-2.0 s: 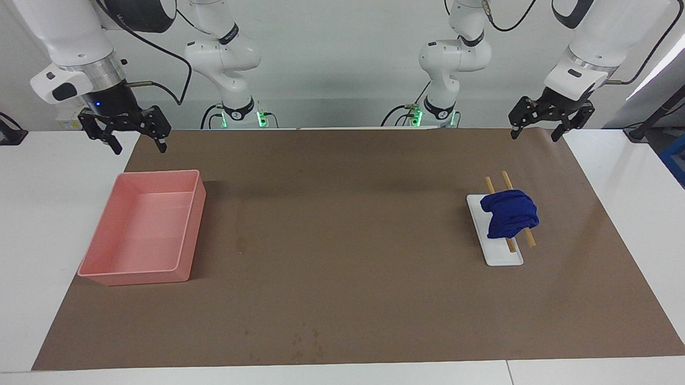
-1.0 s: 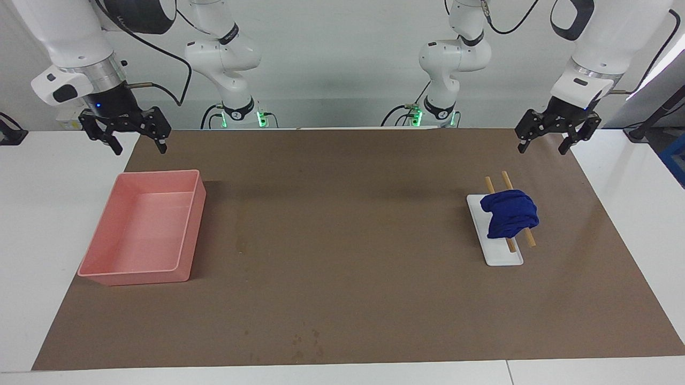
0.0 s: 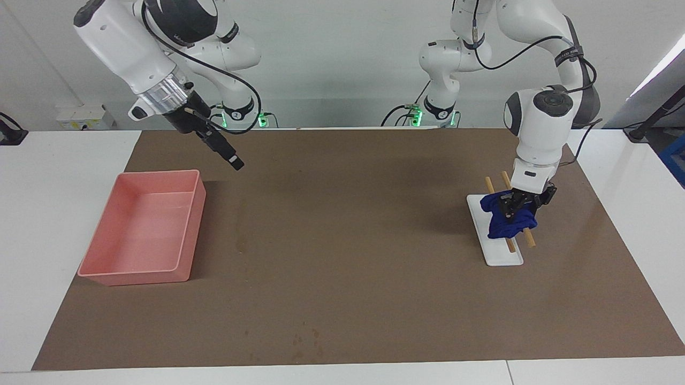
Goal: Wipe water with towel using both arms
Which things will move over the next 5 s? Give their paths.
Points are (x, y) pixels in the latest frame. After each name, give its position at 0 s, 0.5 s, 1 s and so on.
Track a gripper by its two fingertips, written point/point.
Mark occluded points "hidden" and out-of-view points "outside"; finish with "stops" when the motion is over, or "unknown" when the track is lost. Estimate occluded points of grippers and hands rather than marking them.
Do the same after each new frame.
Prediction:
dark blue towel: (510, 214) (510, 215) (482, 197) (436, 187) (383, 191) (358, 190) (348, 182) (345, 178) stops
robot's left gripper: (511, 221)/(534, 214) (524, 217)/(530, 215) (517, 196)/(520, 193) (456, 180)/(456, 176) (395, 190)/(394, 186) (368, 181)/(367, 177) (356, 173)/(355, 169) (354, 171)/(353, 167) (352, 170)/(351, 166) (351, 170)/(350, 165) (373, 178)/(369, 161)
robot's right gripper: (226, 155)/(240, 167) (259, 162)/(263, 180) (301, 168)/(299, 186) (315, 169)/(313, 186) (332, 162)/(331, 178) (333, 162)/(333, 179) (335, 165)/(333, 182) (337, 167)/(335, 183) (337, 178)/(337, 182) stops

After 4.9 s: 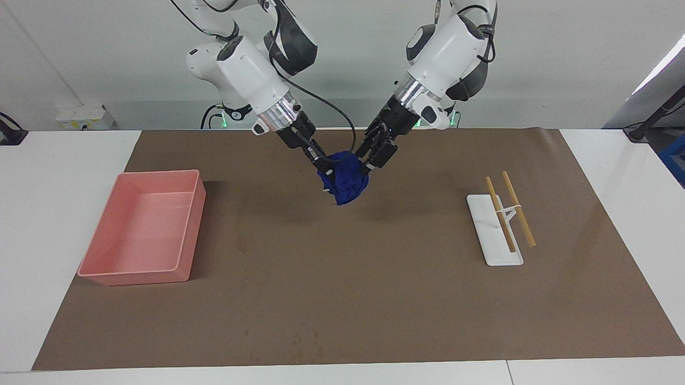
dark blue towel: (345, 176) (325, 179) (277, 182) (237, 197) (225, 227) (233, 242) (237, 250) (237, 257) (238, 257) (239, 253) (244, 232)
robot's left gripper: (364, 175)/(360, 159) (420, 193)/(421, 176) (459, 180)/(485, 171) (515, 153)/(551, 152) (509, 152)/(545, 152) (503, 152)/(539, 153) (505, 147)/(542, 148) stops
robot's right gripper: (334, 177)/(336, 180) (321, 177)/(323, 179) (270, 178)/(274, 179) (220, 197)/(226, 197) (217, 234)/(223, 233) (231, 235)/(237, 235) (233, 253)/(238, 253) (233, 263)/(238, 263) (234, 265)/(240, 265) (236, 258)/(241, 259) (241, 236)/(246, 237)

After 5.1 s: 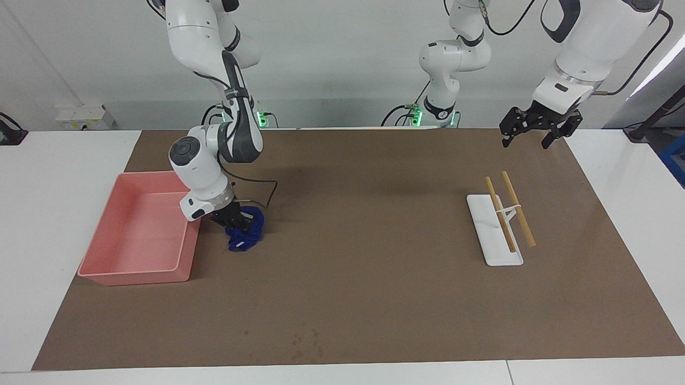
dark blue towel: (245, 229) (246, 212) (248, 201) (250, 194) (248, 193) (226, 201) (201, 199) (181, 196) (159, 196) (143, 214) (159, 218)
robot's right gripper: (241, 233)/(246, 234) (243, 214)/(247, 214) (244, 205)/(248, 206) (246, 197)/(250, 198) (246, 198)/(250, 199) (218, 213)/(223, 214) (194, 195)/(200, 197) (183, 196)/(189, 197) (135, 188)/(142, 188) (133, 209)/(139, 208) (143, 214)/(159, 213)

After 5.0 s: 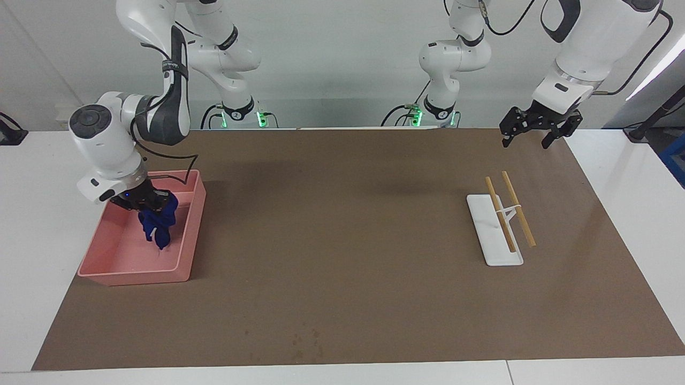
robot's right gripper: (144, 214)/(158, 213) (129, 198)/(168, 196) (127, 153)/(170, 151) (147, 148)/(188, 146) (148, 148)/(188, 145) (150, 145)/(190, 142) (145, 141)/(186, 138) (140, 138)/(180, 137) stops

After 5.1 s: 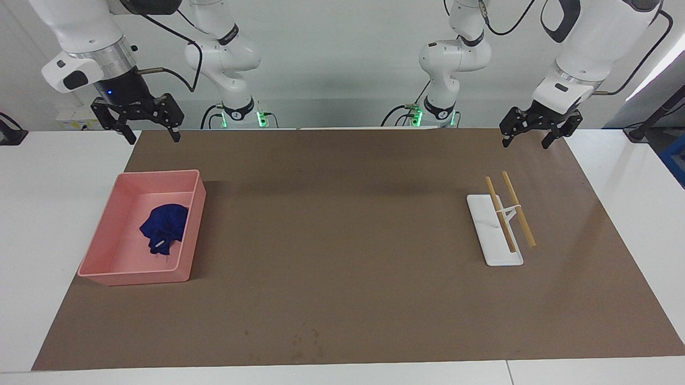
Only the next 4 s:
robot's right gripper: (135, 141)/(176, 139) (123, 141)/(166, 140) (120, 142)/(162, 141) (122, 144)/(163, 142) (122, 144)/(162, 142) (123, 144)/(164, 142) (139, 144)/(179, 141) stops

